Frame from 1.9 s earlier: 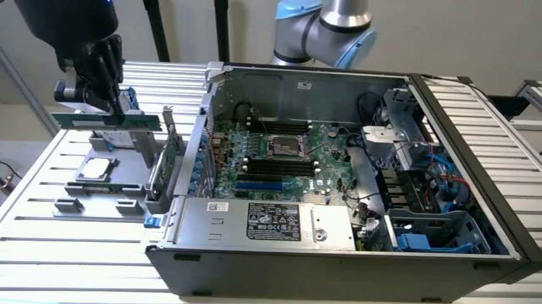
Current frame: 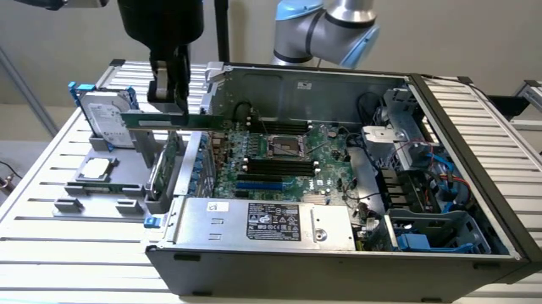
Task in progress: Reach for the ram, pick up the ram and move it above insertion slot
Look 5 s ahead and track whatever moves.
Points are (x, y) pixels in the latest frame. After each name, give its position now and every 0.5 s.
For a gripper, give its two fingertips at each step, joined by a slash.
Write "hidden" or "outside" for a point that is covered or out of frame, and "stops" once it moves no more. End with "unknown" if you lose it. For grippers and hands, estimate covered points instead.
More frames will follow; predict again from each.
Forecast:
green RAM stick: (173, 122) (190, 121) (207, 120) (223, 117) (237, 114) (248, 109) (258, 105) (267, 102) (275, 99) (280, 98) (284, 97)
gripper: (187, 115)/(188, 116) (204, 113)/(205, 115) (221, 111)/(221, 113) (236, 108)/(237, 110) (247, 103)/(248, 104) (256, 97)/(256, 98) (263, 91)/(264, 93) (271, 87)/(271, 88) (277, 85)/(277, 86) (282, 83)/(282, 85) (285, 82)/(285, 83)

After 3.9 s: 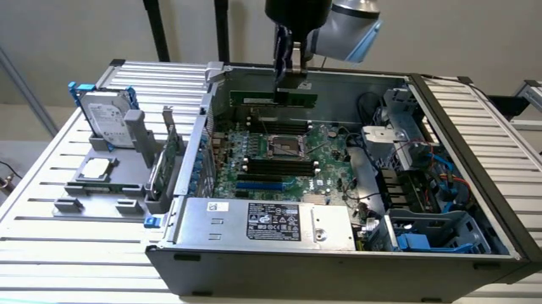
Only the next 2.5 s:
green RAM stick: (274, 100) (279, 98) (283, 97) (286, 95) stops
gripper: (276, 85)/(276, 86) (281, 84)/(281, 85) (285, 82)/(285, 84) (286, 80)/(286, 81) stops

